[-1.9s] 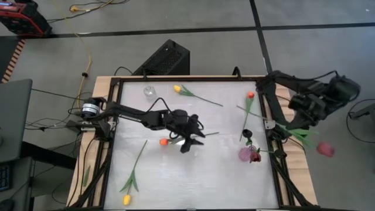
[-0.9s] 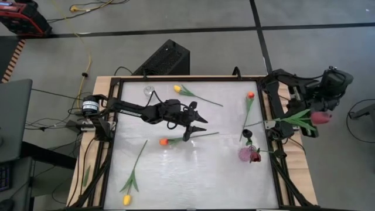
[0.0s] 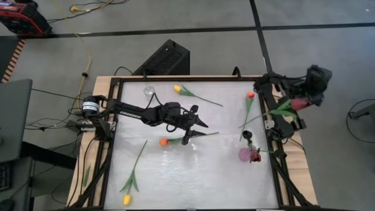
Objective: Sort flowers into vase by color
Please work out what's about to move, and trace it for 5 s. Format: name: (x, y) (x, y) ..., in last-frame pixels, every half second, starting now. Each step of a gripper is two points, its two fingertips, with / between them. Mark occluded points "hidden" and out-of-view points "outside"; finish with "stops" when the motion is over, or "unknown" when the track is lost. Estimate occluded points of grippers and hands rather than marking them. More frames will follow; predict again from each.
dark pink tulip: (283, 110) (285, 117) (286, 123) (288, 132) (285, 127) (283, 113) (282, 109) (283, 111) (283, 111) (282, 105) (278, 101)
robot's left gripper: (208, 127)/(207, 134) (219, 116)/(217, 123) (231, 115)/(229, 123) (230, 115)/(229, 122) (223, 128)/(222, 136) (217, 130)/(216, 137) (216, 130)/(215, 137) (216, 130)/(215, 137) (216, 133)/(215, 140) stops
robot's right gripper: (269, 113)/(270, 114) (265, 108)/(265, 109) (268, 113)/(268, 114) (281, 133)/(281, 134) (275, 128)/(276, 129) (270, 111)/(270, 112) (273, 109)/(273, 110) (271, 109)/(271, 110) (271, 109)/(271, 110) (270, 106)/(270, 107) (265, 102)/(266, 103)

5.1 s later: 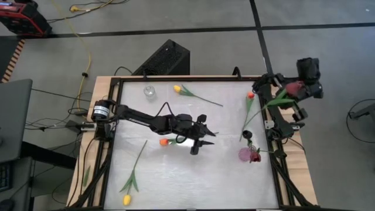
dark pink tulip: (277, 101) (276, 98) (293, 122) (298, 134) (291, 134) (289, 135) stops
robot's left gripper: (216, 136)/(214, 143) (215, 140)/(214, 147) (217, 142)/(216, 149) (227, 141)/(225, 149) (236, 123)/(235, 133) (252, 116)/(250, 127) (255, 110)/(255, 121) (255, 106)/(254, 118) (255, 108)/(254, 118) (254, 111)/(254, 111) (254, 112)/(254, 112)
robot's right gripper: (266, 104)/(267, 105) (264, 101)/(265, 102) (282, 117)/(282, 118) (292, 138)/(292, 140) (283, 129)/(283, 130) (281, 130)/(281, 131) stops

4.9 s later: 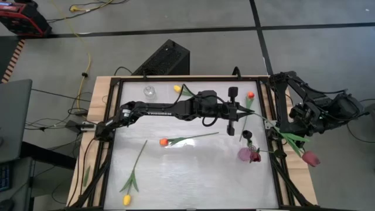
dark pink tulip: (287, 136) (287, 136) (284, 139) (276, 149) (242, 127) (232, 124) (233, 127) (250, 125) (269, 122) (285, 120) (284, 117)
robot's left gripper: (254, 112)/(254, 112) (254, 112)/(254, 112) (253, 114)/(253, 114) (241, 124)/(241, 124) (218, 114)/(218, 114) (205, 117)/(205, 117) (205, 122)/(205, 122) (206, 122)/(206, 122) (227, 123)/(227, 123) (249, 115)/(249, 115) (249, 113)/(249, 113)
robot's right gripper: (280, 132)/(280, 133) (281, 132)/(280, 134) (283, 130)/(280, 138) (283, 129)/(279, 137) (283, 136)/(277, 140) (277, 136)/(271, 125) (268, 126)/(267, 113) (261, 110)/(264, 98) (260, 108)/(263, 94) (250, 118)/(252, 104) (249, 109)/(250, 106)

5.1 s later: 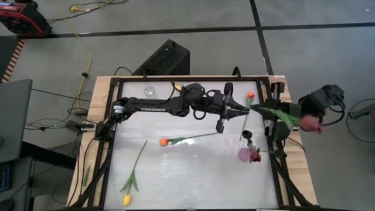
dark pink tulip: (284, 116) (270, 107) (262, 108) (263, 124) (263, 131) (262, 131) (261, 133) (259, 137) (257, 139) (255, 141) (254, 140)
dark red rose: (255, 156) (255, 156) (255, 155) (253, 153) (251, 151) stops
black tulip: (248, 138) (248, 138) (249, 137) (250, 135) (252, 134) (253, 132) (255, 131) stops
robot's left gripper: (249, 112)/(248, 114) (225, 104)/(223, 114) (204, 111)/(204, 121) (196, 113)/(197, 122) (198, 112)/(198, 121) (198, 112)/(199, 121) (199, 114)/(199, 123) stops
robot's right gripper: (250, 107)/(250, 106) (258, 103)/(258, 102) (254, 120)/(254, 120) (254, 134)/(254, 133) (253, 136)/(253, 136) (255, 137)/(255, 136) (252, 142)/(252, 142) (253, 147)/(253, 146) (251, 142)/(251, 142) (248, 144)/(248, 143) (250, 147)/(250, 147)

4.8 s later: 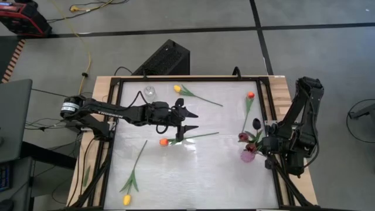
dark red rose: (251, 148) (255, 151) (258, 154) stops
robot's left gripper: (198, 117)/(198, 126) (198, 116)/(199, 125) (198, 117)/(199, 126) (198, 117)/(199, 126) (198, 117)/(199, 126) (198, 119)/(199, 128) (198, 121)/(198, 130) (197, 123)/(197, 132) stops
robot's right gripper: (249, 147)/(249, 147) (250, 148)/(250, 146) (252, 149)/(252, 143) (258, 151)/(257, 143) (265, 153)/(263, 144) (270, 148)/(267, 140) (260, 116)/(259, 106) (245, 103)/(247, 98) (237, 112)/(237, 111) (242, 119)/(242, 118) (241, 121)/(241, 120)

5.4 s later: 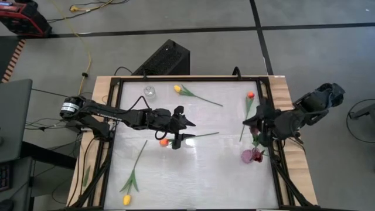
orange tulip: (247, 111) (247, 111) (247, 111) (247, 111) (247, 111) (247, 111) (243, 108) (228, 94) (204, 73) (174, 66) (164, 61)
robot's left gripper: (196, 126)/(195, 135) (196, 126)/(195, 135) (196, 124)/(197, 133) (192, 130)/(192, 139) (182, 140)/(180, 148) (181, 137)/(180, 146) (176, 134)/(175, 143) (176, 129)/(175, 138) (185, 137)/(182, 145) (180, 137)/(178, 145) (162, 129)/(161, 137)
robot's right gripper: (243, 124)/(243, 124) (242, 132)/(242, 132) (246, 95)/(246, 94) (233, 94)/(234, 93) (244, 103)/(250, 102) (246, 110)/(252, 109) (245, 110)/(246, 110) (225, 87)/(225, 87) (202, 74)/(203, 74) (171, 64)/(171, 63) (164, 60)/(164, 59)

